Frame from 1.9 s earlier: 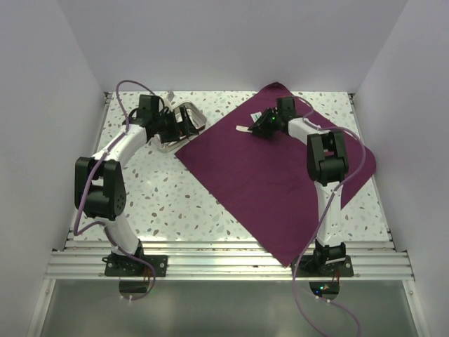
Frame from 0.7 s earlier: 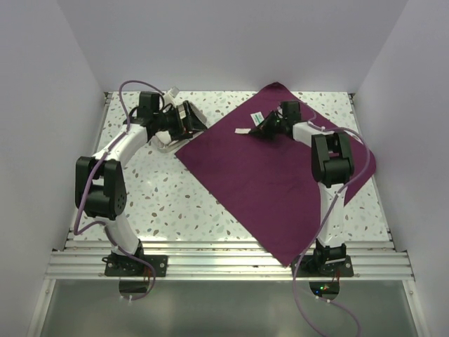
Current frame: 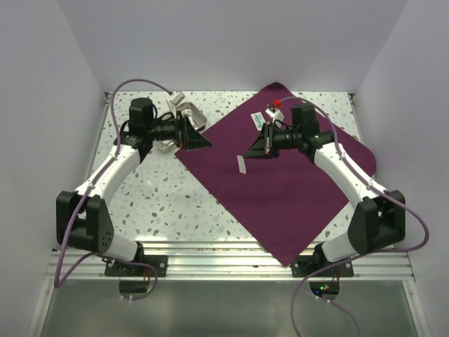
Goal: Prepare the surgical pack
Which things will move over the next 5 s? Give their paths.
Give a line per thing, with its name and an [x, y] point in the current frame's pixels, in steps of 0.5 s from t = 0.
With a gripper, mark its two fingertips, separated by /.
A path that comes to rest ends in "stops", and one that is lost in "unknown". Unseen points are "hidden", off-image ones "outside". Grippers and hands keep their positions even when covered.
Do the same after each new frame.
white paper strip: [241, 164] [250, 190] [253, 200] [252, 200] [252, 199] [252, 193] [252, 191] [252, 186] [250, 179] [248, 176] [229, 154]
robot's left gripper: [205, 139]/[211, 144] [221, 159]/[228, 168] [210, 173]/[223, 174] [211, 175]/[224, 175] [212, 175]/[226, 175] [214, 175]/[227, 174] [216, 175]/[228, 174] [223, 176]/[234, 175] [241, 180]/[247, 181] [246, 182]/[247, 182] [229, 163]/[229, 163]
robot's right gripper: [243, 156]/[243, 156] [249, 176]/[250, 177] [257, 208]/[264, 211] [253, 204]/[256, 208] [254, 196]/[256, 201] [252, 186]/[255, 190] [255, 186]/[256, 187] [256, 186]/[257, 187] [252, 172]/[253, 173] [250, 171]/[251, 171] [255, 173]/[262, 178]

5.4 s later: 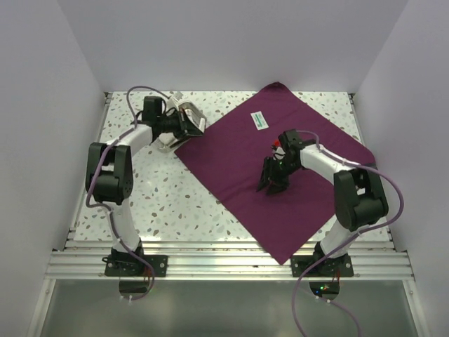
white paper strip: [202, 126] [180, 131] [173, 134] [174, 135] hidden hidden hidden hidden hidden hidden hidden
white and green packet: [259, 121] [259, 121] [259, 121] [259, 121] [258, 120] [257, 118] [255, 117] [254, 119] [249, 127] [238, 139] [228, 149]
robot's left gripper: [203, 134]/[203, 134] [185, 131]/[185, 131] [172, 132]/[178, 127] [171, 138]/[179, 131] [188, 135]/[196, 129] [199, 136]/[207, 130] [200, 136]/[207, 130] [200, 138]/[208, 131] [206, 138]/[213, 128] [225, 151]/[229, 136] [224, 156]/[224, 137]
robot's right gripper: [258, 190]/[266, 194] [263, 201]/[272, 204] [255, 160]/[264, 164] [265, 129]/[273, 134] [262, 125]/[268, 130] [262, 122]/[267, 129] [261, 119]/[263, 124] [261, 121]/[261, 121] [262, 124]/[262, 124] [242, 133]/[242, 133] [234, 146]/[234, 146]

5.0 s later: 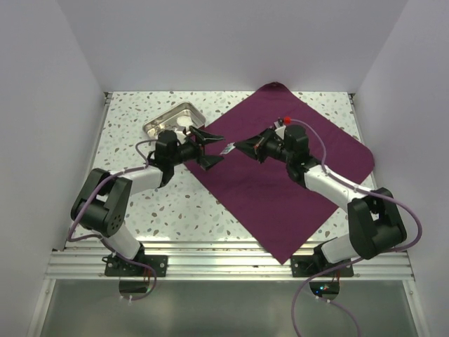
white and green packet: [228, 148] [226, 145] [223, 145] [219, 149] [215, 147] [203, 135] [183, 117] [182, 117] [182, 117] [184, 120] [184, 122]
robot's left gripper: [223, 156]/[224, 138] [226, 159]/[225, 139] [227, 158]/[225, 137] [227, 153]/[225, 138] [222, 146]/[221, 141] [210, 130]/[210, 128] [178, 124]/[183, 116] [153, 137]/[166, 129] [143, 142]/[157, 134] [151, 139]/[154, 137] [149, 141]/[149, 141]
robot's right gripper: [235, 145]/[235, 145] [232, 144]/[232, 144] [228, 140]/[228, 140] [227, 148]/[227, 148] [225, 155]/[225, 155] [222, 138]/[226, 144] [251, 141]/[256, 147] [250, 142]/[256, 148] [249, 144]/[255, 150] [250, 146]/[256, 152] [252, 147]/[258, 153]

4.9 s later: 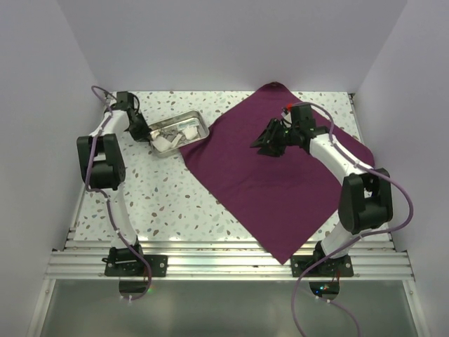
white paper strip: [177, 140] [164, 134] [198, 150] [248, 175] [263, 164] [267, 172] [267, 172] [260, 172] [251, 172] [242, 173] [232, 173]
white and green packet: [187, 125] [176, 115] [216, 130] [268, 157] [281, 146] [283, 154] [283, 155] [277, 155] [268, 156] [258, 156] [248, 156]
steel instrument tray: [178, 133] [166, 126] [207, 139] [258, 163] [272, 151] [278, 160] [278, 161] [271, 161] [261, 161] [251, 162] [241, 162]
purple cloth: [276, 169] [276, 169] [276, 169] [276, 169] [276, 169] [276, 169] [276, 169] [269, 169] [259, 169] [249, 168] [239, 168]
robot's left gripper: [152, 140]/[152, 140] [138, 136]/[138, 136] [177, 144]/[177, 144] [230, 161]/[230, 161] [246, 151]/[246, 151] [244, 161]/[255, 158] [222, 138]/[239, 133] [208, 157]/[228, 160] [190, 160]/[210, 162] [161, 161]/[181, 158] [168, 160]/[185, 156]
robot's right gripper: [251, 146]/[257, 152] [255, 146]/[261, 151] [269, 151]/[277, 156] [292, 163]/[303, 167] [298, 168]/[309, 173] [298, 166]/[309, 171] [305, 165]/[321, 174] [308, 172]/[326, 181] [302, 176]/[320, 185] [303, 161]/[320, 170] [284, 161]/[289, 163]

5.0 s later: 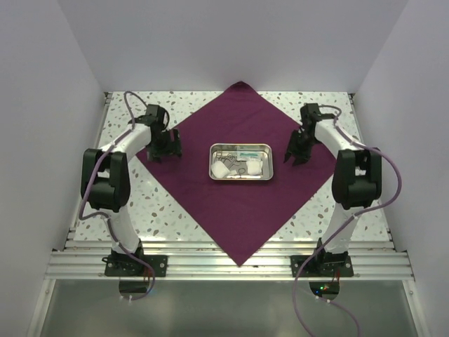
robot's left gripper: [163, 162]/[181, 157] [192, 167]/[201, 165] [196, 168]/[203, 166] [198, 167]/[204, 166] [202, 167]/[206, 167] [194, 168]/[205, 165] [181, 171]/[193, 167] [172, 178]/[185, 175] [166, 195]/[180, 191] stops
robot's right gripper: [286, 162]/[293, 165] [280, 160]/[280, 160] [265, 162]/[265, 162] [267, 163]/[267, 163] [267, 166]/[267, 166] [273, 166]/[274, 167] [262, 171]/[277, 169] [238, 262]/[249, 252] [229, 260]/[237, 253] [231, 261]/[236, 256] [236, 257]/[236, 257]

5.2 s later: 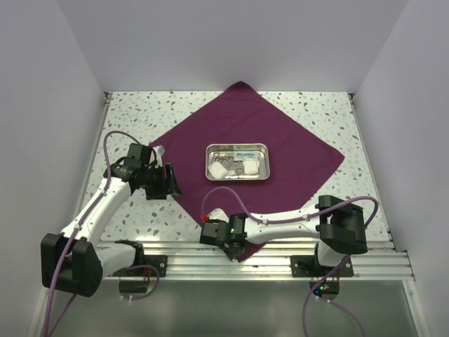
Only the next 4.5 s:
purple cloth: [239, 168] [239, 158] [240, 148] [240, 144] stops
robot's left gripper: [167, 197]/[181, 193] [161, 180]/[175, 177] [163, 174]/[176, 171] [159, 170]/[172, 168] [156, 170]/[171, 166] [146, 167]/[163, 160] [139, 165]/[157, 157] [134, 166]/[150, 155] stops
robot's right gripper: [236, 254]/[236, 254] [238, 186]/[238, 186] [239, 135]/[239, 135] [236, 125]/[236, 125] [238, 129]/[238, 129] [234, 137]/[234, 137] [229, 138]/[235, 137] [228, 134]/[237, 133] [233, 126]/[240, 126] [237, 129]/[237, 129]

